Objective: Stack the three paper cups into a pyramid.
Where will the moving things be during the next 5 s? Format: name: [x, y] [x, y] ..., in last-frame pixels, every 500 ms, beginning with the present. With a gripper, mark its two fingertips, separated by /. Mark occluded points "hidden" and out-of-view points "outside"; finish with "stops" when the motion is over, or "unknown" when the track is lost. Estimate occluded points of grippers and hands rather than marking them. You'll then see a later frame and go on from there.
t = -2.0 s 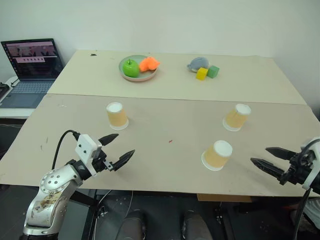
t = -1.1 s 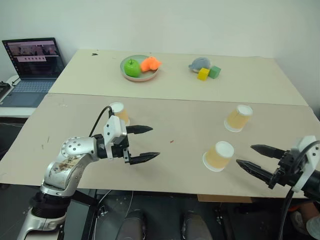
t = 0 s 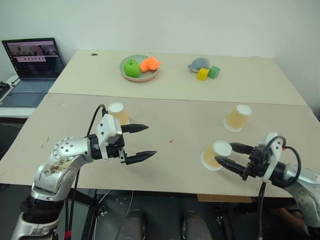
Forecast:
tan paper cup: [216, 155] [215, 148] [169, 131] [159, 132] [159, 136] stops
tan paper cup: [237, 118] [237, 118] [234, 116] [234, 116] [234, 116] [234, 116] [234, 116] [234, 116] [232, 115] [230, 115] [222, 116]
left gripper: [149, 127]/[157, 151] [136, 134]/[146, 157] [127, 136]/[138, 156] [128, 132]/[140, 152] [140, 122]/[152, 144] [161, 109]/[171, 133] [166, 110]/[175, 134] [162, 112]/[173, 134] [160, 109]/[171, 132] [157, 107]/[169, 130] [132, 113]/[147, 132]
right gripper: [226, 145]/[214, 157] [223, 136]/[210, 146] [173, 118]/[166, 131] [162, 119]/[156, 133] [184, 112]/[177, 125] [226, 99]/[215, 109] [272, 106]/[250, 112] [253, 104]/[235, 109] [246, 104]/[230, 110] [240, 104]/[225, 110] [230, 107]/[219, 113]

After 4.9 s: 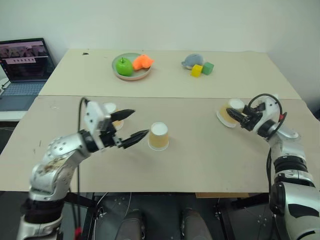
tan paper cup: [230, 113] [190, 130] [182, 137] [182, 137] [181, 136] [181, 135] [182, 135] stops
tan paper cup: [114, 116] [114, 116] [114, 116] [114, 116] [114, 116] [114, 116] [116, 115] [118, 115] [118, 115] [134, 114] [159, 116]
left gripper: [135, 110]/[150, 130] [120, 123]/[135, 139] [123, 119]/[139, 136] [116, 117]/[133, 129] [109, 115]/[126, 123] [105, 124]/[122, 127] [105, 115]/[123, 118] [107, 108]/[125, 111] [107, 106]/[126, 107] [127, 103]/[142, 108] [157, 103]/[167, 113]
right gripper: [238, 104]/[226, 109] [197, 118]/[190, 130] [186, 125]/[181, 139] [198, 119]/[192, 133] [210, 112]/[204, 126] [217, 109]/[211, 125] [214, 111]/[208, 128] [214, 113]/[207, 130] [216, 113]/[209, 129] [218, 116]/[210, 132] [221, 122]/[213, 139]

